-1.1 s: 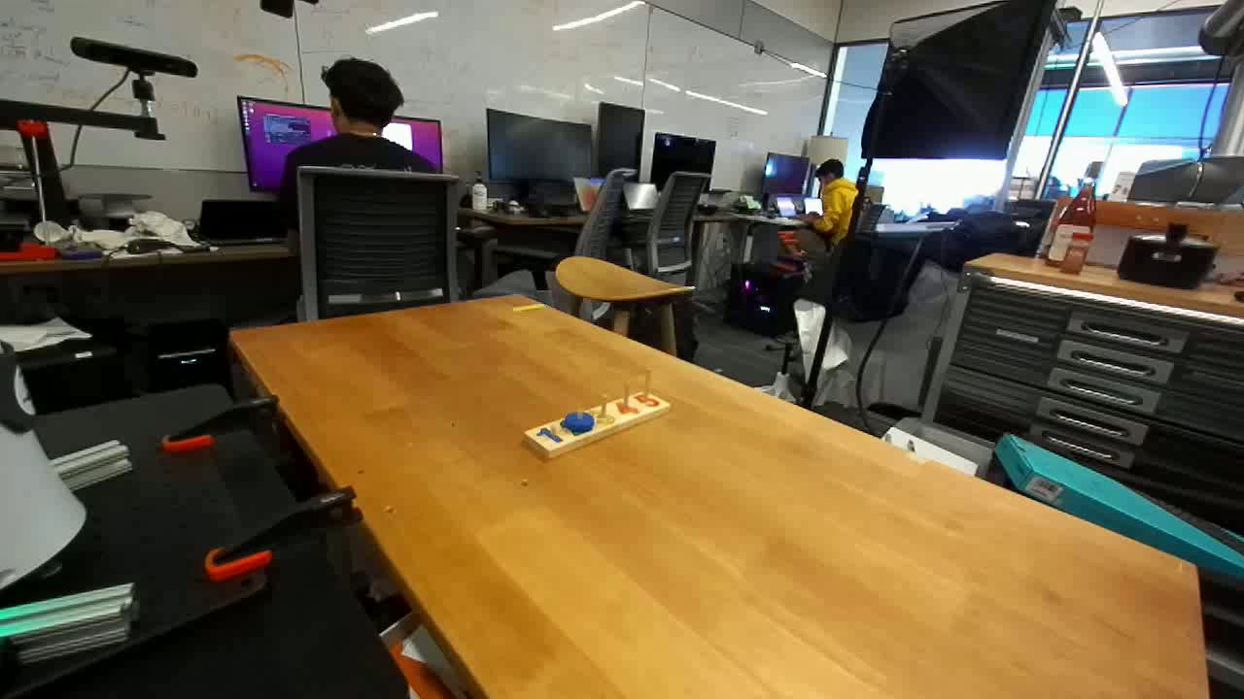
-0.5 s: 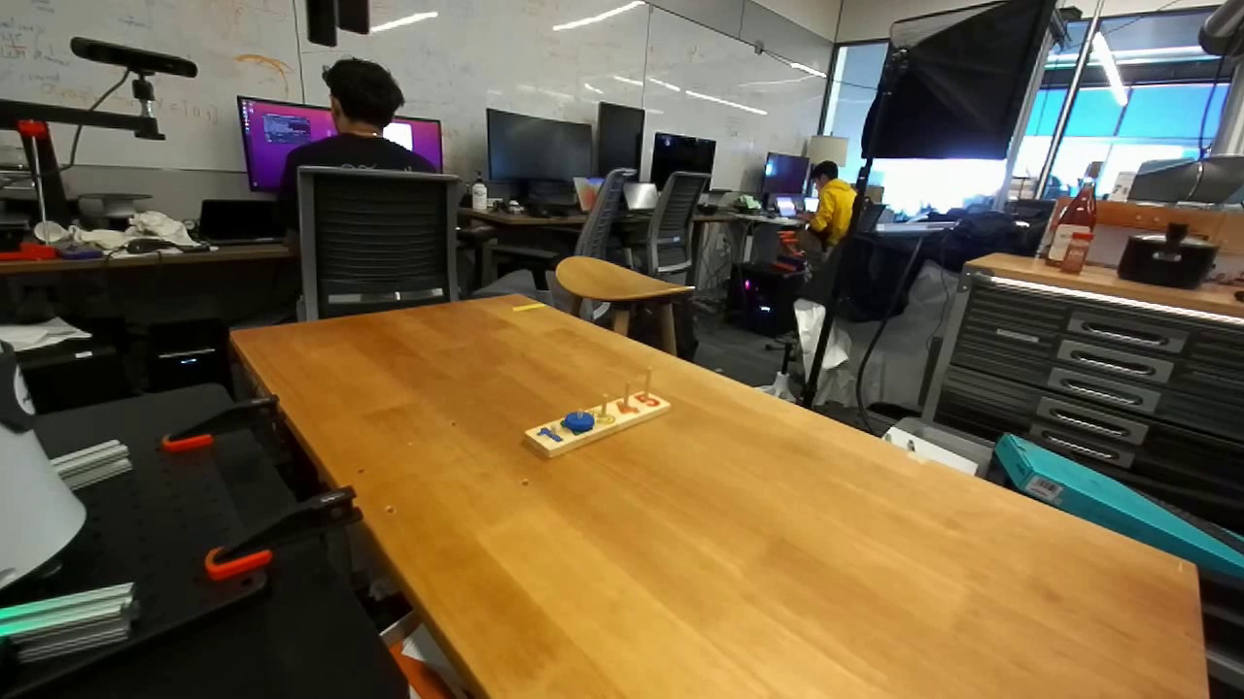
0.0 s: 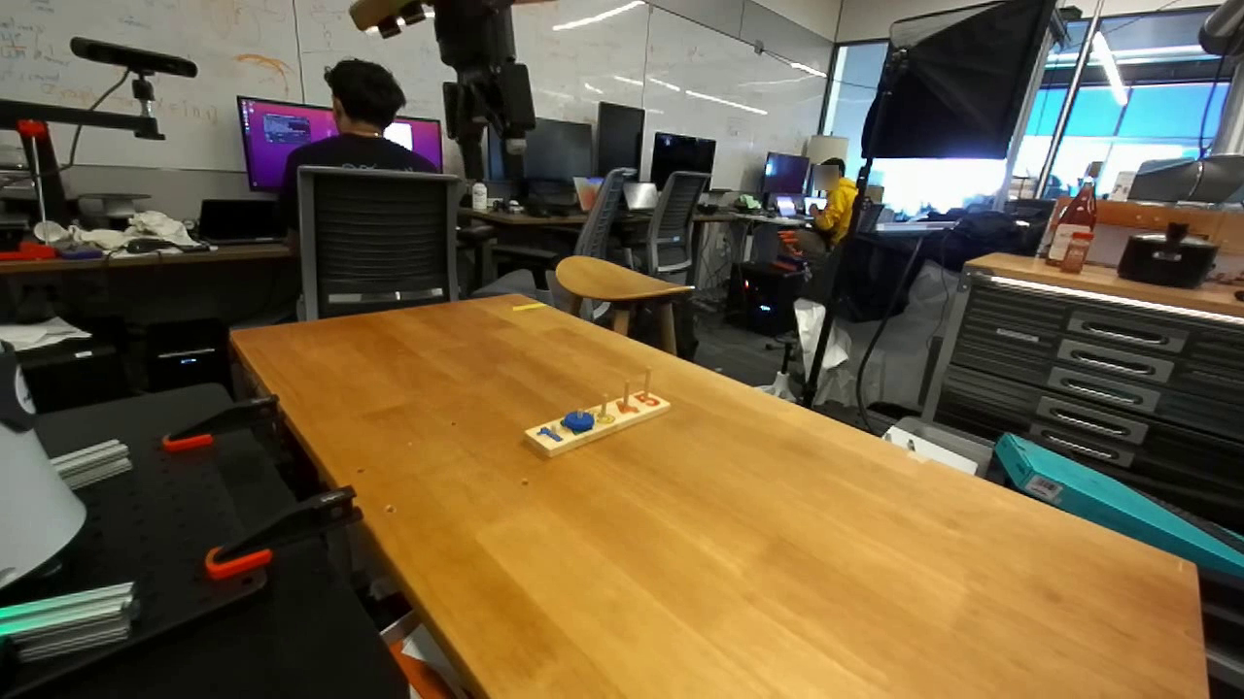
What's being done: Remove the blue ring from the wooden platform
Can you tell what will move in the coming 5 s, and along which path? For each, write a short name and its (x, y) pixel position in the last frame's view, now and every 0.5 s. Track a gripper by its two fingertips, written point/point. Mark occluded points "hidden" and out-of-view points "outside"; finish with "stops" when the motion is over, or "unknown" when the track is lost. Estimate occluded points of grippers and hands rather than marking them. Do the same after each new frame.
blue ring: (577, 421) (577, 421) (577, 421) (577, 421) (580, 423) (583, 425) (582, 420) (563, 410) (533, 399) (514, 400) (507, 415)
gripper: (514, 178)/(477, 179) (593, 270)/(554, 269) (610, 358)/(572, 350) (593, 405)/(556, 392) (604, 423)/(567, 407) (593, 437)/(575, 426) (592, 437)/(576, 426) (580, 389)/(565, 381) (546, 375)/(530, 368) (518, 419)/(502, 410) (537, 370)/(502, 356)

